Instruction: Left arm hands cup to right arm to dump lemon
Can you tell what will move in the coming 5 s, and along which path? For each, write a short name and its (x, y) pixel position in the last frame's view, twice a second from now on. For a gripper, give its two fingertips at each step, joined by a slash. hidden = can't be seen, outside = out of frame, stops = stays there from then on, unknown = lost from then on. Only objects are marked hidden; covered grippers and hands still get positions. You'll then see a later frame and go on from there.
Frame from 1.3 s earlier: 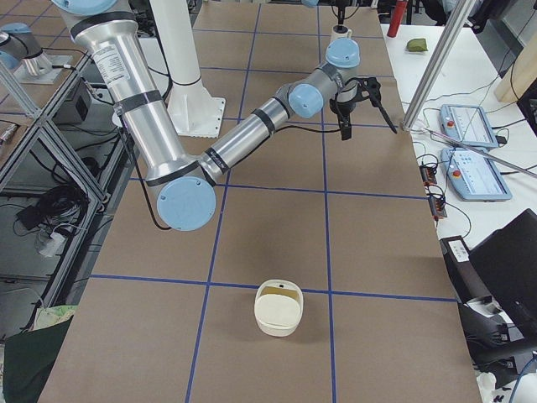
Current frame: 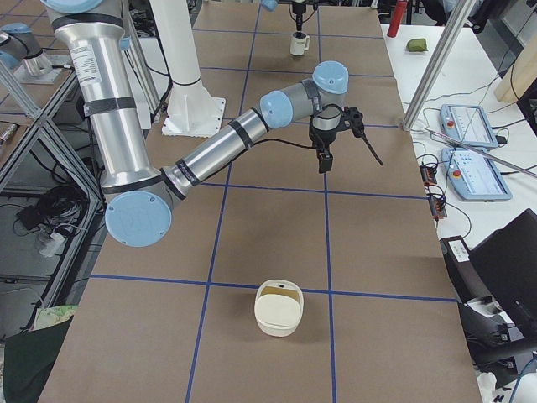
robot's left gripper: (295, 44)/(295, 45) (290, 42)/(290, 45) (293, 37)/(291, 43) (305, 19)/(300, 27) (304, 5)/(301, 12) (308, 2)/(304, 10) outside/(304, 6) outside/(302, 6) stops
robot's right gripper: (316, 150)/(322, 172) (308, 162)/(312, 186) (299, 185)/(304, 209) (296, 220)/(304, 247) (293, 232)/(301, 260) (288, 239)/(295, 268) (282, 250)/(289, 280) (283, 257)/(289, 286) (285, 257)/(290, 287) (286, 264)/(289, 295) (286, 265)/(289, 296)

